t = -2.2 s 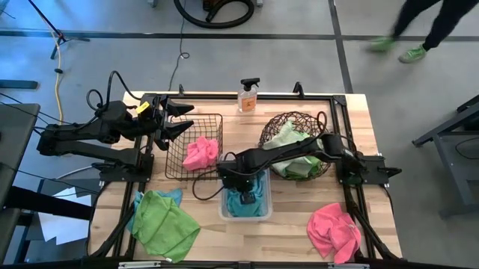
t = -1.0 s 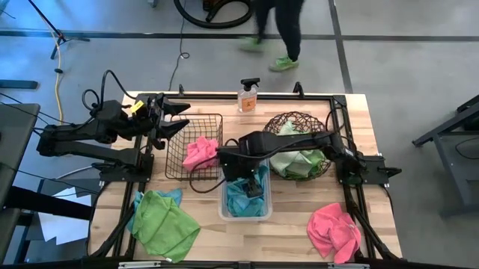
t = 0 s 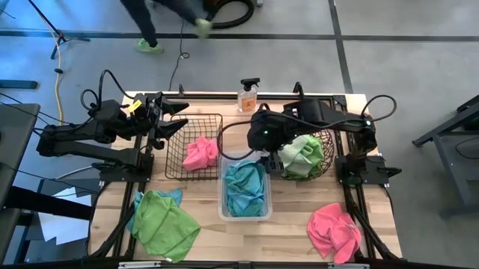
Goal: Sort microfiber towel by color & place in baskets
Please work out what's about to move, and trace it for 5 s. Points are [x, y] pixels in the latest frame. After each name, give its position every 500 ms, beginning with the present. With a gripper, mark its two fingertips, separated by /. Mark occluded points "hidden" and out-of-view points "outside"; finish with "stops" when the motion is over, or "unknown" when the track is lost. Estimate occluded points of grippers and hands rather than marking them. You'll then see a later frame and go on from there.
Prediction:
green microfiber towel: [164, 226] [164, 226] [164, 226] [164, 226] [164, 226] [164, 226] [164, 226] [164, 226] [165, 230] [174, 212] [181, 154]
robot's left gripper: [189, 106]/[188, 120] [189, 106]/[188, 120] [189, 105]/[188, 119] [189, 104]/[188, 118] [197, 135]/[195, 147] [162, 206]/[165, 220] [153, 216]/[161, 228] [154, 215]/[161, 224] [159, 219]/[159, 219] [157, 198]/[157, 198] [161, 135]/[161, 135]
robot's right gripper: [258, 163]/[255, 147] [260, 159]/[258, 143] [275, 155]/[276, 141] [274, 142]/[274, 128] [274, 143]/[274, 129] [274, 143]/[275, 130] [274, 144]/[275, 130] [275, 145]/[276, 131] [275, 145]/[276, 132] [275, 145]/[276, 132] [274, 140]/[274, 126]

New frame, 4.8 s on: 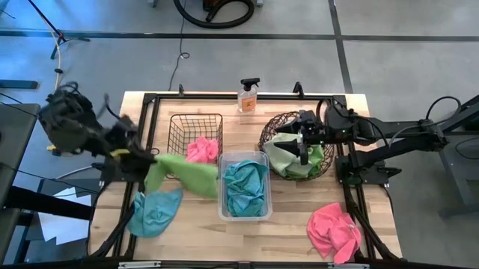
green microfiber towel: [184, 176] [186, 133] [222, 134] [225, 136] [231, 136] [232, 135] [233, 135] [247, 129] [285, 128] [306, 132] [300, 139]
robot's left gripper: [158, 162]/[158, 162] [172, 111]/[172, 111] [207, 104]/[207, 104] [222, 112]/[222, 112] [228, 112]/[228, 112] [233, 113]/[233, 113] [233, 106]/[233, 109] [211, 107]/[211, 117] [201, 110]/[201, 119] stops
robot's right gripper: [274, 144]/[275, 131] [278, 130]/[276, 116] [268, 130]/[267, 114] [254, 132]/[255, 115] [238, 132]/[240, 115] [224, 133]/[227, 117] [226, 122]/[226, 122] [243, 115]/[243, 114] [289, 112]/[289, 112] [308, 109]/[308, 109] [294, 133]/[294, 133]

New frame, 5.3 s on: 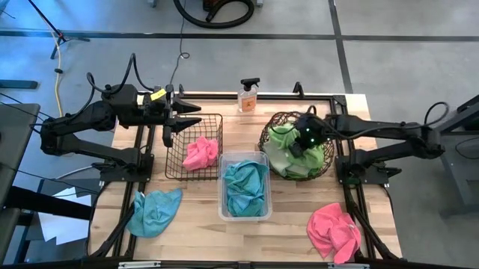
robot's left gripper: [201, 109]/[201, 119] [201, 109]/[201, 118] [201, 109]/[201, 118] [201, 109]/[201, 118] [201, 109]/[201, 118] [201, 108]/[201, 117] [200, 105]/[201, 114] [200, 104]/[201, 113] [201, 109]/[202, 117] [186, 176]/[185, 183] [159, 209]/[161, 217]
robot's right gripper: [292, 146]/[292, 146] [292, 153]/[292, 153] [291, 157]/[291, 157] [286, 159]/[294, 156] [288, 155]/[297, 149] [290, 137]/[299, 129] [277, 123]/[283, 113] [260, 123]/[261, 109] [259, 124]/[260, 110] [260, 125]/[261, 111] [261, 127]/[262, 113]

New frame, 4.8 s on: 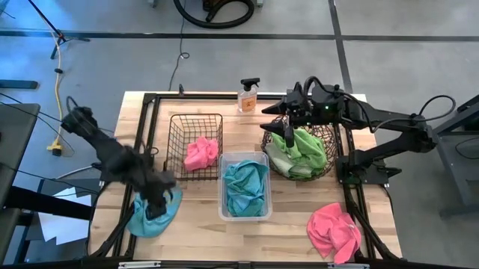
light blue microfiber towel: [154, 212] [154, 212] [154, 212] [154, 212] [154, 213] [159, 232] [188, 202] [217, 139] [233, 120] stops
robot's left gripper: [163, 201]/[165, 209] [144, 215]/[149, 227] [146, 209]/[153, 221] [147, 208]/[155, 219] [153, 214]/[155, 216] [160, 228]/[160, 228] [183, 204]/[183, 204] [214, 142]/[214, 142] [234, 125]/[234, 125] stops

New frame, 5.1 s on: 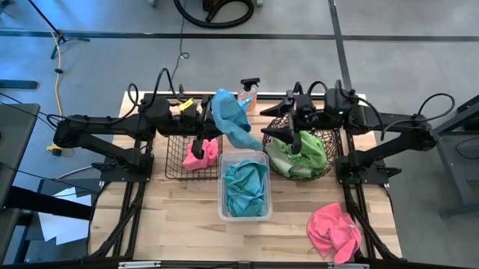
light blue microfiber towel: [234, 120] [253, 153] [257, 172] [246, 180] [242, 179] stops
small pink microfiber towel: [201, 153] [201, 153] [200, 153] [196, 152] [191, 151] stops
teal microfiber towel: [245, 188] [245, 188] [245, 188] [241, 186] [237, 182] [235, 179] stops
clear plastic bin: [245, 187] [245, 187] [244, 187] [240, 184] [235, 179] [234, 177] stops
rectangular wire basket: [195, 147] [195, 147] [194, 147] [189, 146] [185, 144] stops
robot's left gripper: [234, 127]/[234, 127] [251, 158]/[251, 158] [251, 183]/[251, 183] [234, 192]/[234, 192] [235, 189]/[235, 189] [230, 181]/[230, 191] [223, 167]/[221, 179] [222, 133]/[221, 146] [218, 120]/[216, 131] stops
robot's right gripper: [261, 131]/[260, 115] [287, 120]/[287, 104] [286, 126]/[286, 110] [285, 127]/[286, 111] [285, 126]/[286, 110] [285, 124]/[286, 109] [285, 124]/[286, 109] [285, 125]/[287, 110] [280, 123]/[282, 109] [276, 122]/[279, 109] [307, 192]/[313, 183]

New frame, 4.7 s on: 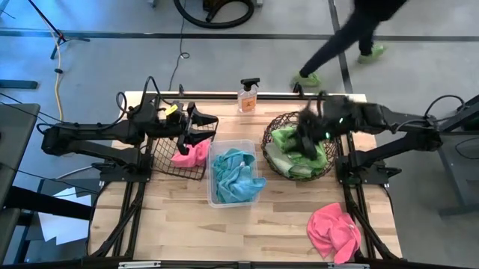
large pink microfiber towel: [334, 232] [334, 232] [334, 232] [334, 232] [334, 233] [320, 240] [285, 204] [269, 179] [257, 160] [246, 140] [245, 139]
robot's left gripper: [218, 121]/[216, 132] [218, 121]/[216, 132] [218, 118]/[216, 129] [218, 118]/[216, 129] [218, 118]/[216, 128] [217, 117]/[215, 127] [217, 115]/[215, 125] [216, 114]/[214, 125] [216, 112]/[215, 125] [236, 113]/[235, 127] [245, 123]/[244, 137]
robot's right gripper: [280, 147]/[281, 137] [316, 211]/[325, 205] [325, 224]/[338, 221] [326, 226]/[338, 222] [330, 224]/[334, 222] [321, 235]/[321, 235] [289, 206]/[289, 206] [275, 147]/[275, 147] [268, 120]/[268, 120] [248, 126]/[248, 126] [244, 127]/[244, 127]

